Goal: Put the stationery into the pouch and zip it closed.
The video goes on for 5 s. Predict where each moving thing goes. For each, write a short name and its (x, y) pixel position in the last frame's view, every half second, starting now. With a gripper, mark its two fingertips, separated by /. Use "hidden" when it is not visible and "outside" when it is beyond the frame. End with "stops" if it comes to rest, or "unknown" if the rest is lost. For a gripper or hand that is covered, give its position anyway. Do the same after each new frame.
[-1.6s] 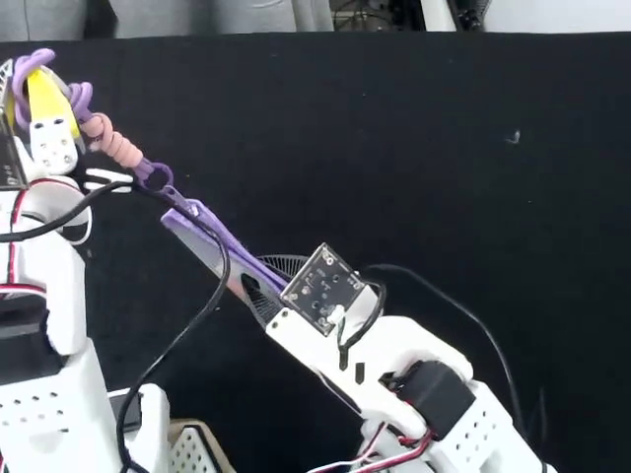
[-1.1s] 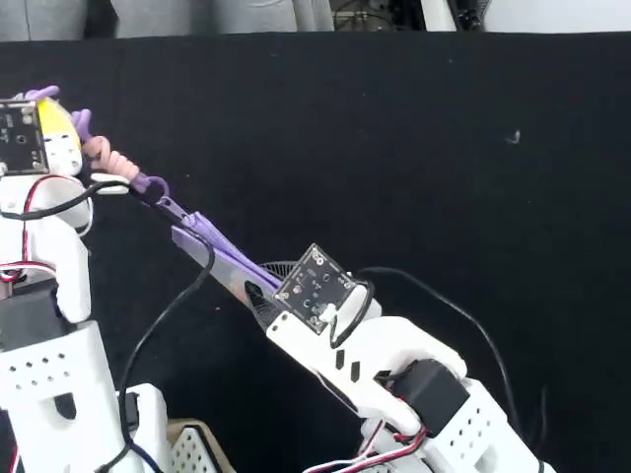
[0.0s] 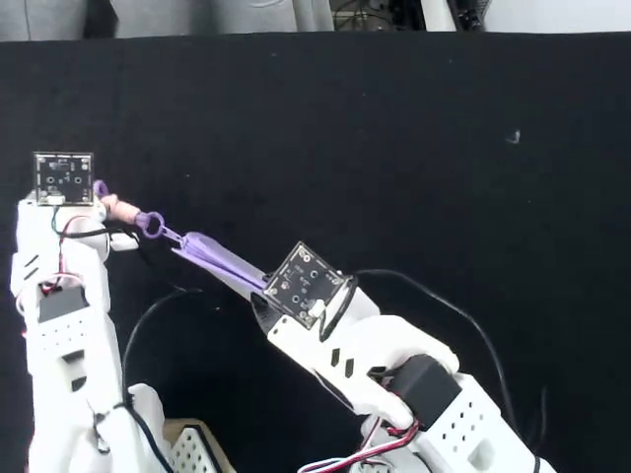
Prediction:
purple mesh zipper pouch: (263, 294) (263, 300) (263, 304) (265, 304) (267, 303) (267, 305) (266, 312) (264, 319) (271, 306) (284, 279) (231, 283)
left gripper: (67, 188)/(84, 187) (97, 225)/(112, 225) (115, 233)/(130, 234) (115, 196)/(131, 199) (115, 160)/(133, 164) (117, 131)/(137, 137) (124, 114)/(144, 122) (131, 97)/(151, 107) (142, 87)/(161, 97) (140, 91)/(157, 100) (101, 105)/(116, 112)
right gripper: (251, 293)/(261, 277) (254, 295)/(264, 280) (254, 296)/(266, 278) (250, 296)/(268, 269) (246, 296)/(269, 261) (236, 294)/(263, 252) (216, 290)/(245, 245) (197, 285)/(226, 237) (205, 267)/(235, 221) (232, 250)/(267, 206) (247, 243)/(285, 200)

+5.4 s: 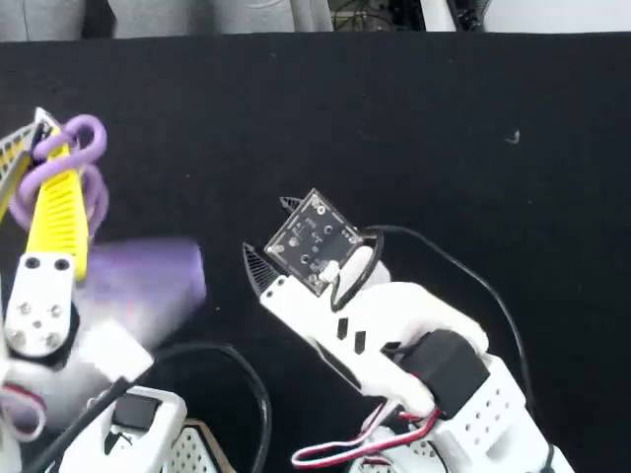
purple mesh zipper pouch: (110, 322) (182, 259) (189, 248) (187, 241) (185, 235) (196, 230) (202, 239) (207, 242) (209, 248) (222, 254) (237, 257)
left gripper: (38, 122)/(54, 126) (52, 94)/(71, 100) (74, 40)/(91, 46) (82, 25)/(99, 32) (90, 10)/(107, 17) (122, 13)/(140, 20) (138, 7)/(157, 14) (138, 8)/(156, 14) (138, 7)/(156, 14) (139, 7)/(157, 14) (148, 18)/(164, 26)
right gripper: (244, 242)/(280, 198) (227, 260)/(258, 212) (231, 266)/(262, 219) (232, 265)/(262, 217) (233, 263)/(262, 215) (233, 237)/(264, 191) (245, 206)/(287, 166) (236, 168)/(272, 124) (227, 146)/(264, 98) (230, 164)/(272, 117) (195, 268)/(230, 202)

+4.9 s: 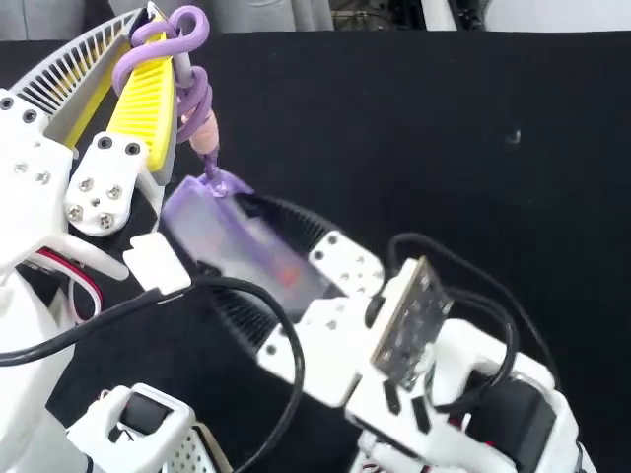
purple mesh zipper pouch: (248, 254) (213, 277) (255, 318) (260, 294) (264, 270) (251, 273) (242, 263) (237, 266) (229, 287) (222, 297) (224, 308)
left gripper: (144, 8)/(161, 16) (163, 63)/(179, 70) (171, 120)/(187, 129) (151, 109)/(168, 117) (131, 98)/(148, 105) (131, 98)/(148, 105) (107, 96)/(123, 102) (102, 99)/(118, 104) (98, 95)/(115, 101) (133, 95)/(148, 101) (191, 114)/(204, 122)
right gripper: (198, 262)/(235, 196) (203, 277)/(234, 215) (270, 253)/(308, 200) (299, 270)/(332, 210) (327, 287)/(357, 220) (338, 285)/(367, 224) (351, 278)/(378, 215) (346, 252)/(372, 203) (295, 279)/(311, 219) (251, 296)/(266, 233) (243, 290)/(267, 232)

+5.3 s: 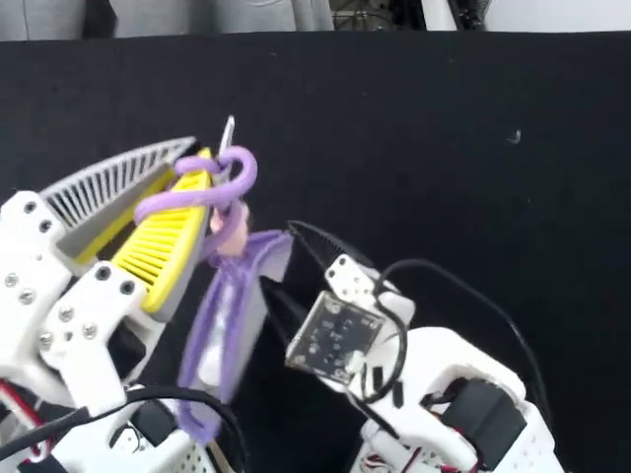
purple mesh zipper pouch: (231, 329) (265, 361) (246, 329) (241, 334) (233, 325) (230, 282) (245, 259) (258, 248) (259, 246) (267, 254) (257, 262)
left gripper: (196, 139)/(209, 149) (201, 173)/(214, 184) (185, 133)/(198, 143) (176, 136)/(193, 141) (166, 140)/(186, 139) (170, 140)/(189, 138) (183, 139)/(203, 138) (186, 142)/(204, 140) (179, 147)/(197, 146) (181, 152)/(195, 153) (176, 154)/(190, 155)
right gripper: (260, 278)/(288, 222) (272, 280)/(300, 223) (264, 327)/(279, 264) (259, 350)/(274, 287) (248, 377)/(260, 316) (218, 371)/(225, 312) (222, 327)/(235, 271) (279, 278)/(303, 222) (333, 219)/(363, 162) (360, 171)/(395, 123) (325, 205)/(360, 155)

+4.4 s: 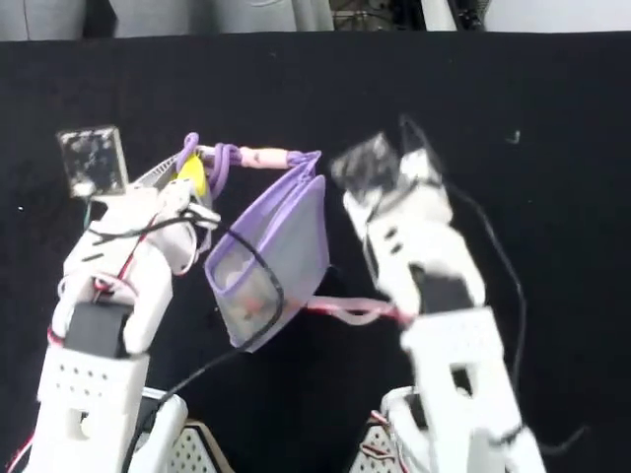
purple mesh zipper pouch: (269, 252) (259, 261) (248, 269) (263, 255) (265, 253) (258, 256) (246, 269) (246, 314) (246, 359) (244, 387) (240, 388)
left gripper: (181, 152)/(196, 153) (177, 154)/(191, 155) (173, 156)/(185, 157) (168, 145)/(180, 147) (160, 123)/(175, 127) (158, 118)/(175, 124) (160, 148)/(177, 154) (146, 190)/(162, 198) (132, 233)/(146, 241) (123, 263)/(136, 270) (121, 271)/(134, 279)
right gripper: (367, 165)/(402, 116) (332, 198)/(367, 149) (297, 232)/(331, 181) (331, 228)/(372, 172) (353, 219)/(396, 169) (379, 204)/(417, 166) (402, 197)/(428, 168) (370, 244)/(391, 205) (338, 292)/(353, 242) (305, 334)/(313, 277) (271, 367)/(269, 309)

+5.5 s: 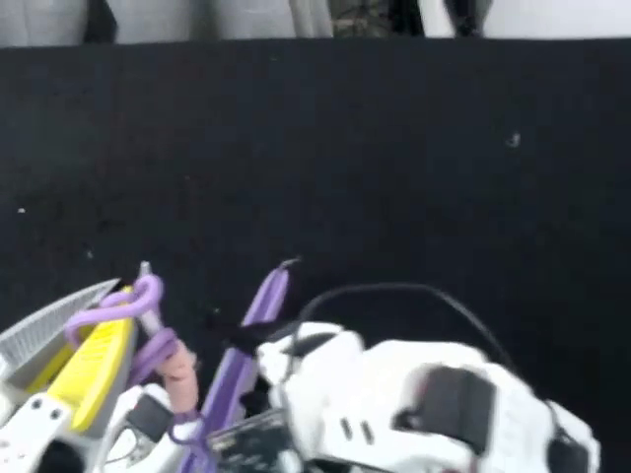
purple mesh zipper pouch: (235, 389) (229, 392) (235, 392) (237, 384) (227, 340) (220, 309) (223, 302) (228, 295) (211, 291) (183, 321) (182, 341)
left gripper: (119, 280)/(131, 287) (133, 270)/(145, 277) (133, 268)/(145, 275) (145, 239)/(157, 246) (111, 182)/(124, 185) (66, 169)/(80, 169) (32, 175)/(45, 174) (14, 191)/(27, 189) (0, 187)/(0, 178) (7, 224)/(22, 221) (37, 213)/(50, 212)
right gripper: (237, 400)/(225, 341) (227, 410)/(216, 369) (222, 419)/(214, 394) (226, 405)/(224, 375) (244, 345)/(250, 322) (257, 315)/(266, 296) (267, 310)/(276, 293) (278, 308)/(287, 291) (274, 305)/(284, 287) (260, 328)/(269, 309) (254, 328)/(266, 277)

